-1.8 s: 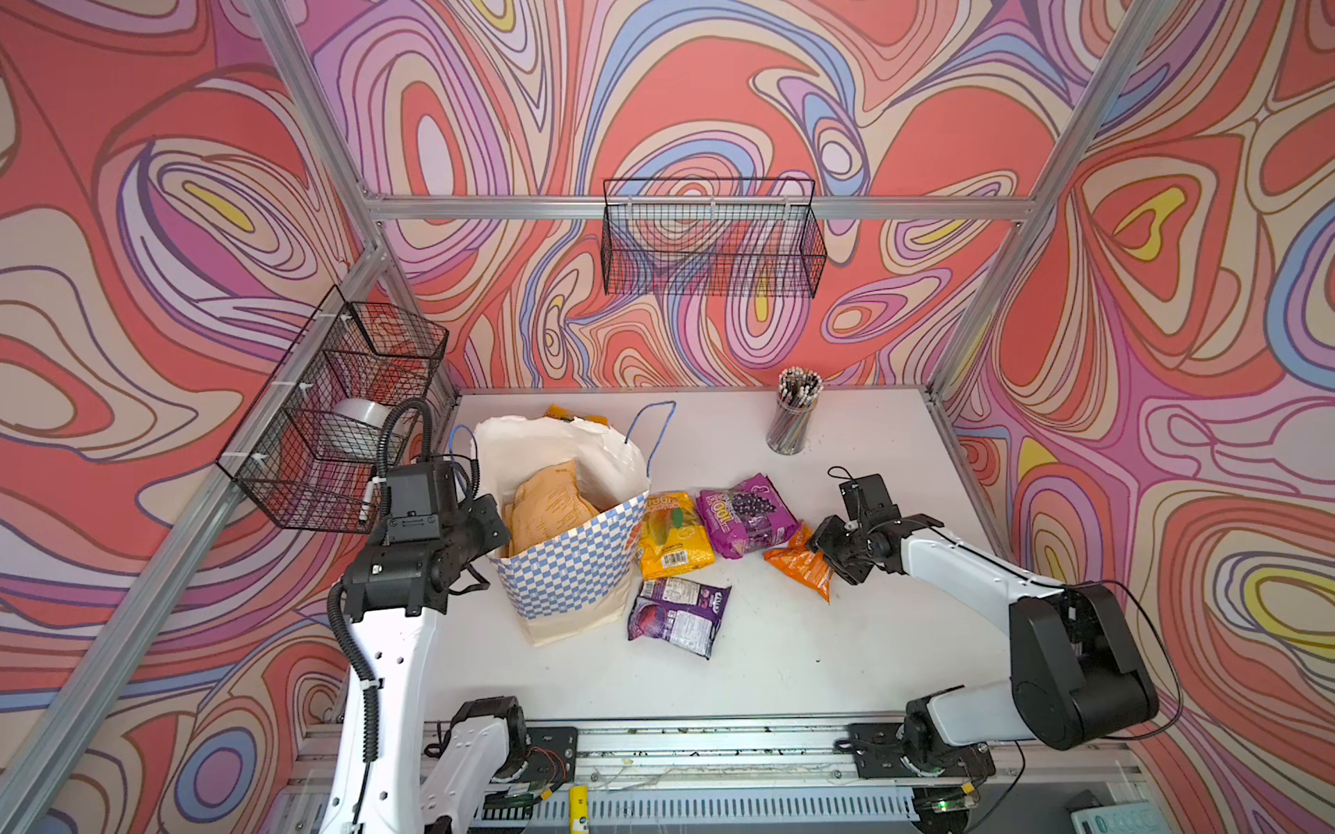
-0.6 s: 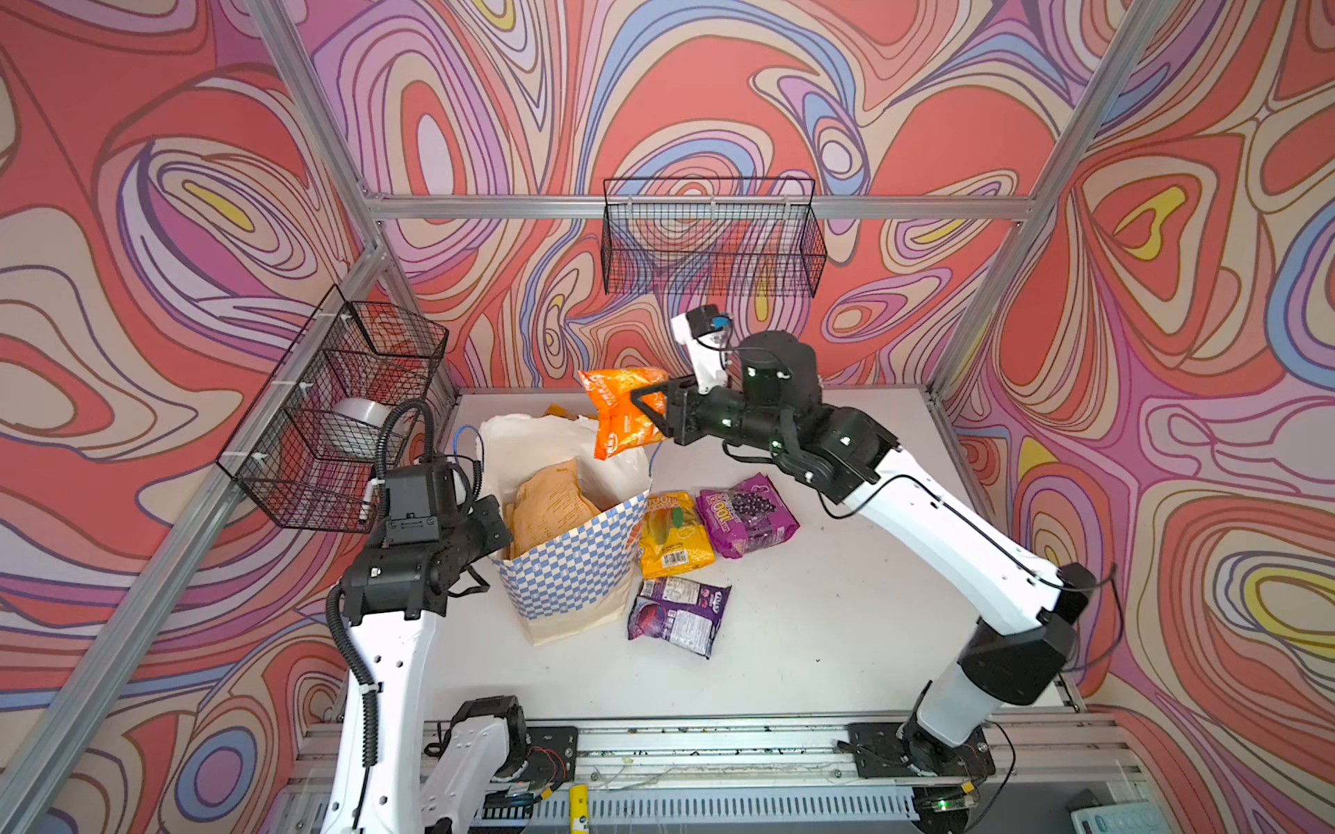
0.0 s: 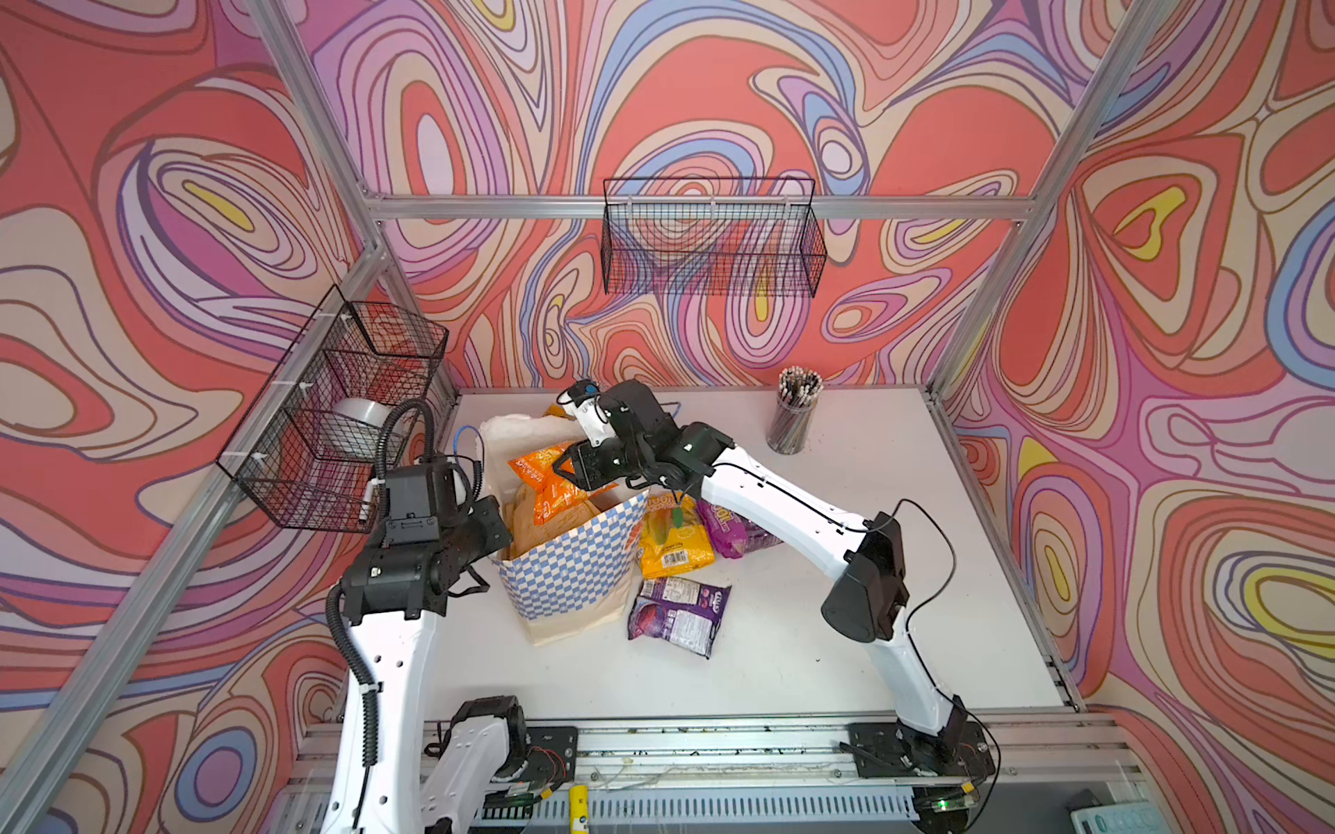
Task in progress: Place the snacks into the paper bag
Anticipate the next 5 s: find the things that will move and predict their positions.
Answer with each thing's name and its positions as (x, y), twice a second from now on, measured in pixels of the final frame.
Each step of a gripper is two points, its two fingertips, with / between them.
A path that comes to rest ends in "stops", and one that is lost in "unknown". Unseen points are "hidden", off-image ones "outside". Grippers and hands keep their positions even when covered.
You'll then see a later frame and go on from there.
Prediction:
magenta grape candy pouch: (747, 515) (747, 515) (747, 515) (747, 515) (747, 515) (747, 515) (747, 515) (740, 515) (732, 515) (748, 506) (751, 440)
robot's right gripper: (555, 467)/(569, 461) (546, 479)/(562, 474) (533, 478)/(569, 467) (519, 445)/(564, 429) (575, 394)/(628, 375) (784, 414)/(833, 426) (776, 486)/(815, 504) (755, 501)/(791, 517) (744, 506)/(762, 518) (757, 504)/(760, 506) (775, 422)/(778, 424)

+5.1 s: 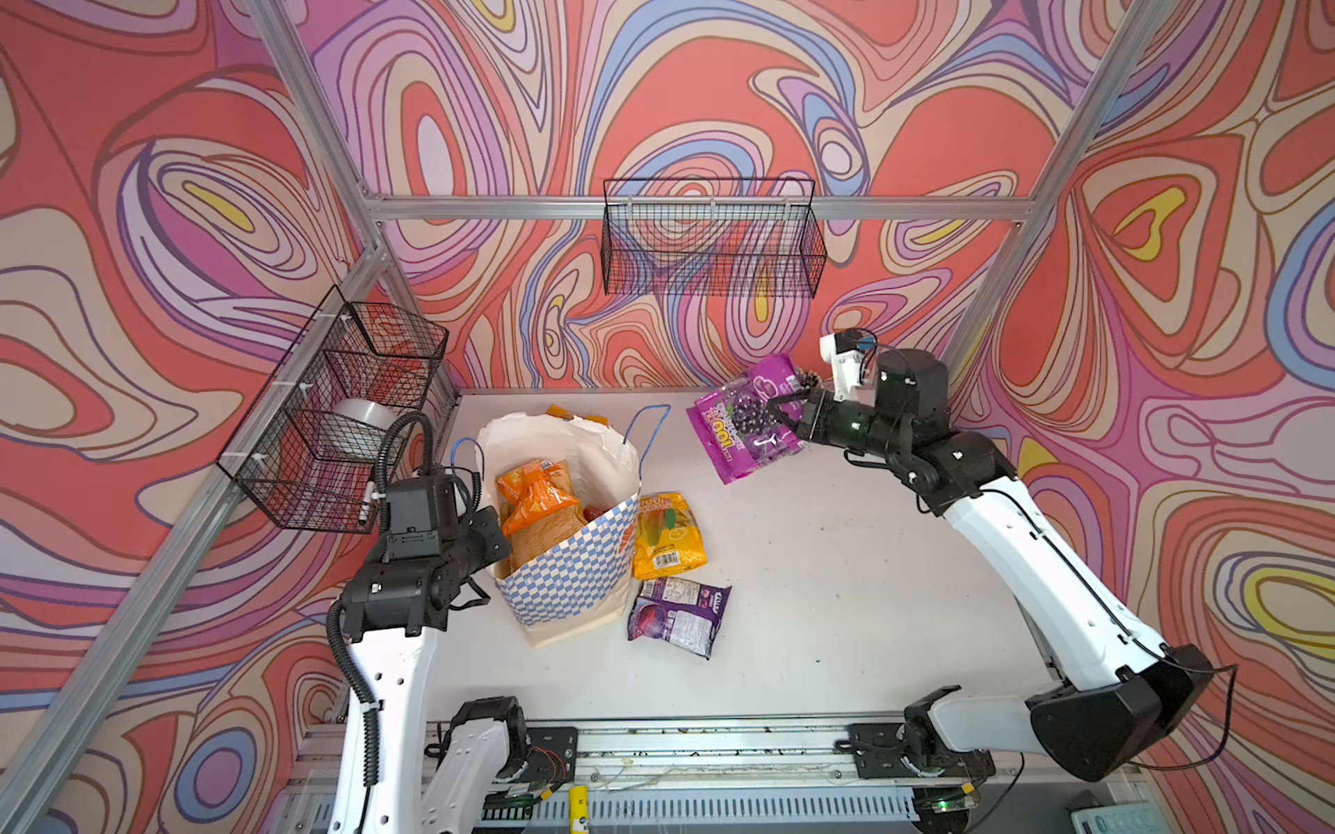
magenta grape candy pouch: (749, 417) (637, 382) (557, 434) (554, 497) (549, 522) (543, 533) stops
robot's left gripper: (490, 531)/(492, 530) (490, 531)/(492, 531) (490, 531)/(491, 530) (489, 532)/(491, 531) (489, 532)/(491, 531) (488, 532)/(490, 531) (488, 532)/(490, 531) (486, 532)/(488, 531) (466, 532)/(493, 518) (427, 521)/(478, 492) (452, 485)/(463, 479)
robot's right gripper: (771, 403)/(774, 404) (665, 366)/(669, 364) (569, 421)/(573, 419) (569, 485)/(573, 482) (553, 516)/(568, 508) (549, 473)/(565, 463) (542, 514)/(548, 510) (545, 525)/(559, 517) (623, 395)/(670, 376) (638, 425)/(682, 425) (630, 420)/(635, 421)

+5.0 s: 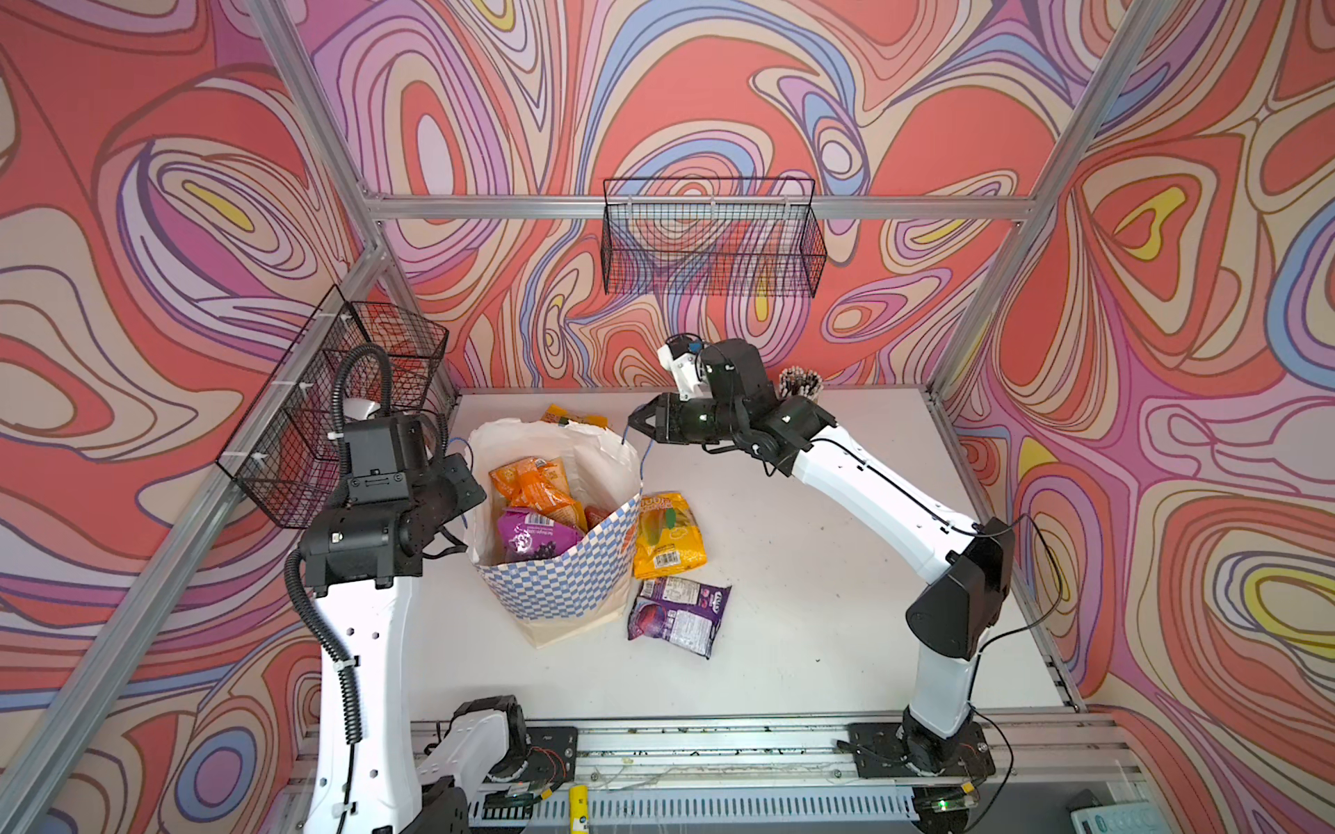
blue checkered paper bag: (557, 528) (574, 493) (617, 445) (766, 444) (788, 494) (762, 495) (767, 500) stops
orange snack packet: (534, 486) (547, 457) (582, 414) (736, 415) (760, 465) (729, 468) stops
magenta grape candy pouch: (538, 540) (556, 506) (600, 460) (746, 460) (769, 509) (732, 512) stops
robot's left gripper: (452, 485)/(463, 479) (452, 437)/(453, 436) (520, 378)/(522, 378) (688, 382)/(690, 381) (701, 431)/(702, 431) (667, 437)/(669, 437) (633, 434)/(687, 436) (517, 463)/(577, 444) (528, 492)/(559, 451) (548, 482)/(564, 442) (561, 457)/(566, 430)
robot's right gripper: (630, 420)/(635, 421) (595, 387)/(595, 387) (706, 310)/(706, 310) (884, 303)/(884, 303) (847, 376)/(847, 376) (841, 400)/(841, 400) (853, 418)/(853, 418) (856, 425)/(856, 425) (855, 434)/(855, 434) (854, 443)/(854, 443) (855, 448)/(855, 448)

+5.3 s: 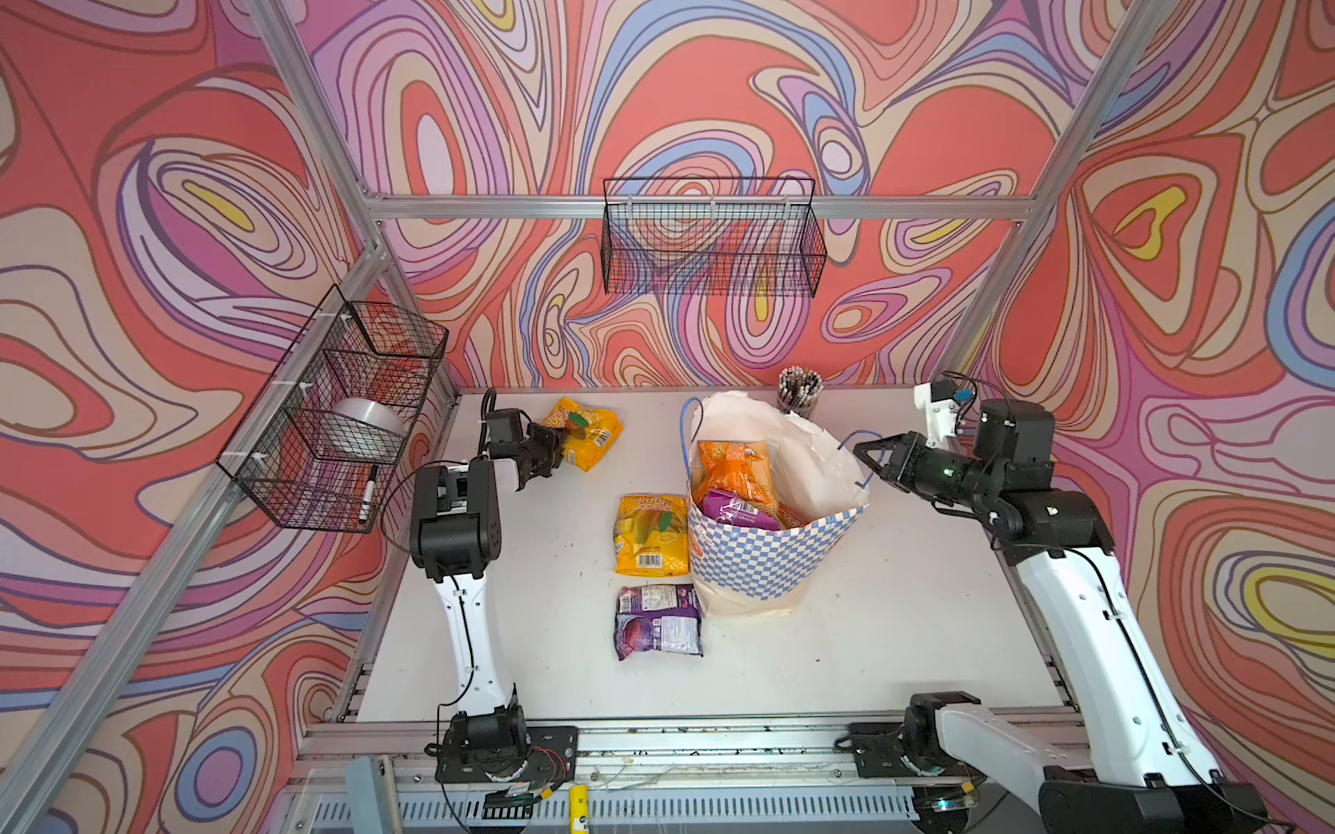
orange snack packet: (734, 473) (734, 473) (734, 473) (734, 473) (734, 473) (734, 473) hidden hidden hidden hidden (713, 450)
yellow mango candy pouch: (584, 434) (578, 442) (537, 399) (614, 371) (724, 387) (777, 442) (769, 465) (766, 477) hidden (755, 467) (755, 467)
robot's left gripper: (567, 446)/(569, 433) (561, 439)/(562, 434) (527, 394)/(528, 390) (550, 357)/(554, 355) (749, 380)/(754, 382) (772, 435)/(775, 438) (762, 440)/(764, 444) (752, 455)/(752, 459) (761, 453)/(761, 461) (769, 396)/(780, 458) (705, 370)/(757, 428)

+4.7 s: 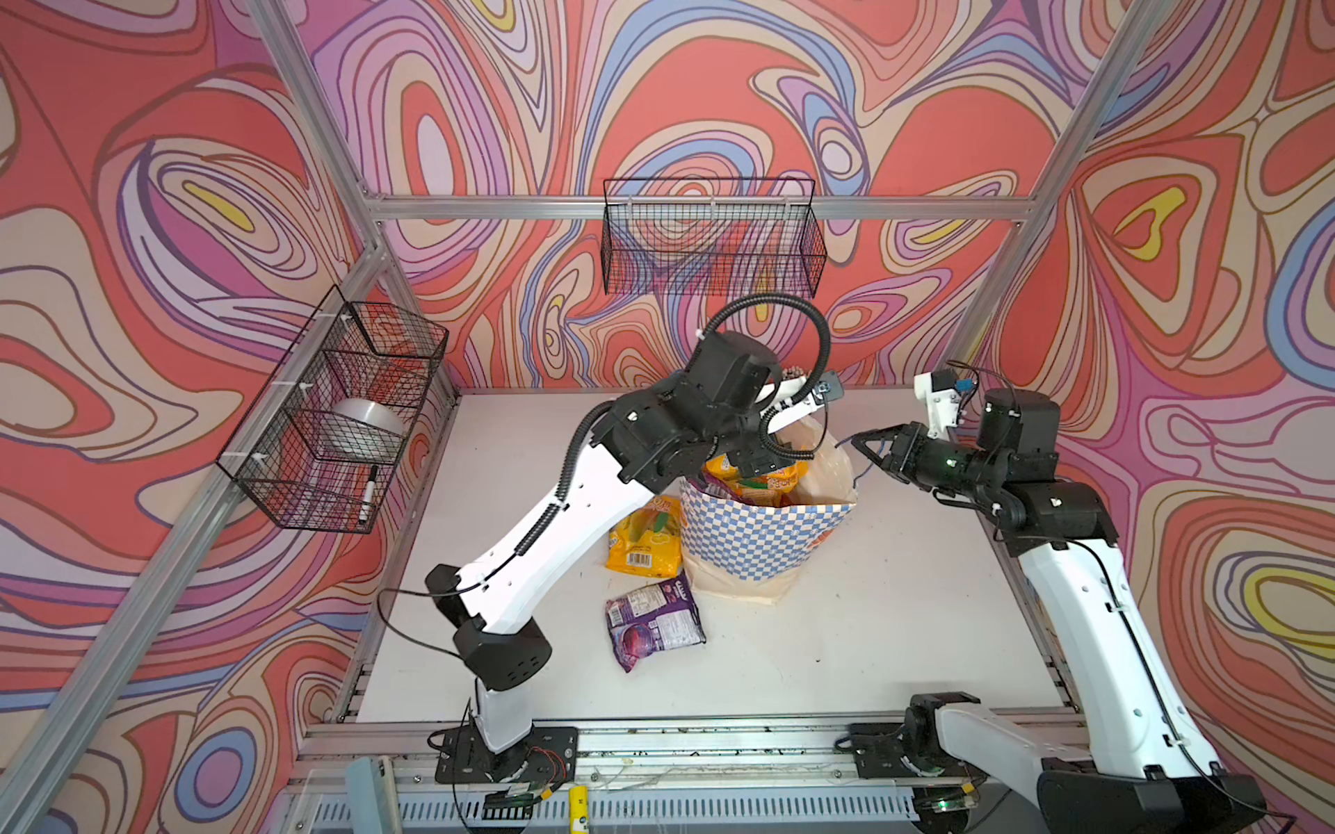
yellow mango candy pouch: (647, 536) (647, 536) (647, 536) (647, 536) (647, 536) (647, 535) (636, 531) (599, 503) (583, 443) (700, 420) (774, 423)
robot's left gripper: (764, 375)/(788, 442) (617, 399)/(679, 431) (588, 502)/(636, 494) (603, 517)/(649, 508) (615, 521)/(662, 522) (618, 528)/(660, 529) (629, 529)/(643, 527) (585, 510)/(593, 506) (547, 426)/(554, 423) (672, 375)/(679, 376) (766, 407)/(771, 410)

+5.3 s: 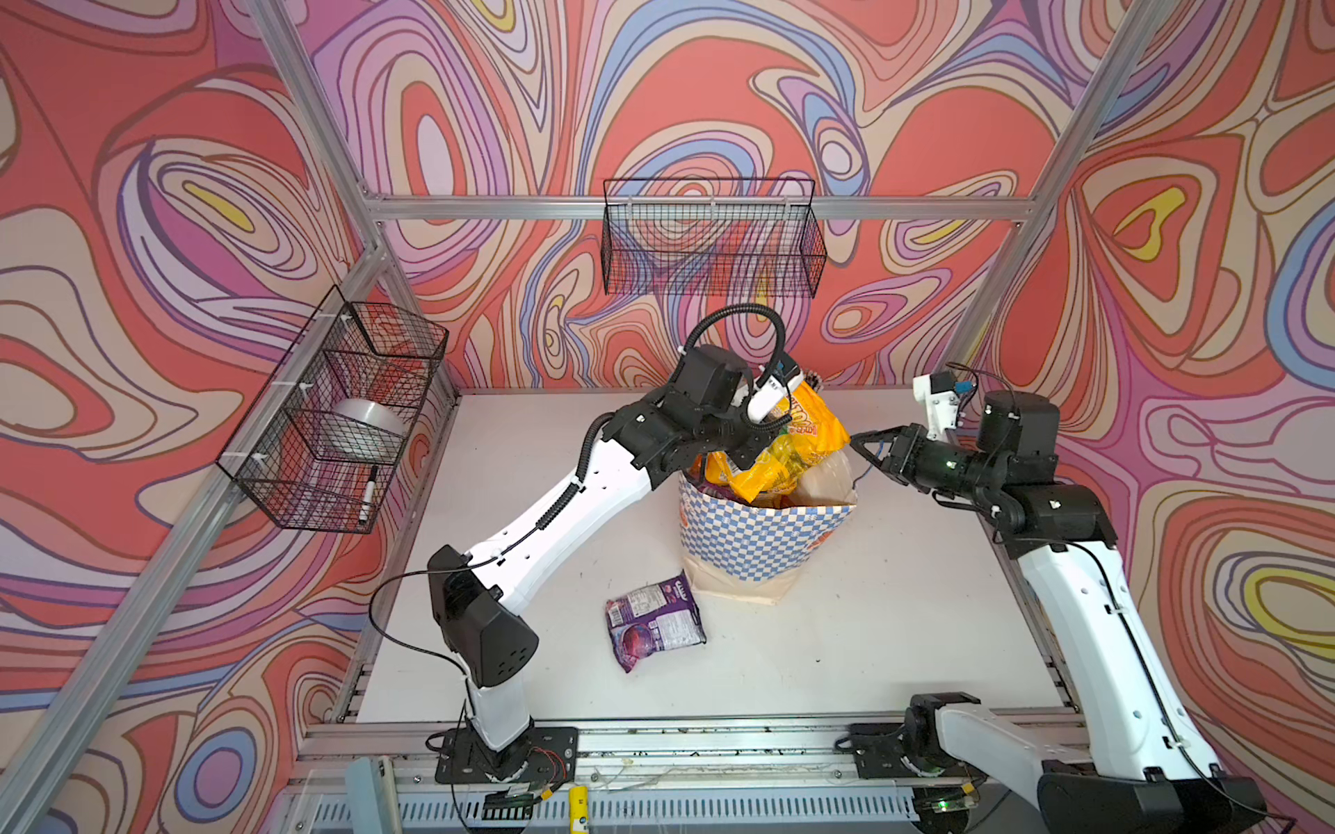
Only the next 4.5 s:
yellow mango candy pouch: (782, 442) (774, 473) (761, 490) stops
robot's left gripper: (775, 422)/(778, 426) (763, 457)/(765, 461) (746, 468)/(757, 494) (742, 422)/(774, 456) (756, 460)/(773, 476) (767, 470)/(786, 487) (747, 422)/(793, 458) (649, 436)/(705, 458) (597, 589)/(651, 582) (594, 644)/(646, 624)
robot's right gripper: (852, 440)/(852, 440) (851, 439)/(851, 439) (851, 438)/(851, 438) (851, 438)/(851, 438) (851, 439)/(851, 439) (847, 426)/(847, 426) stops

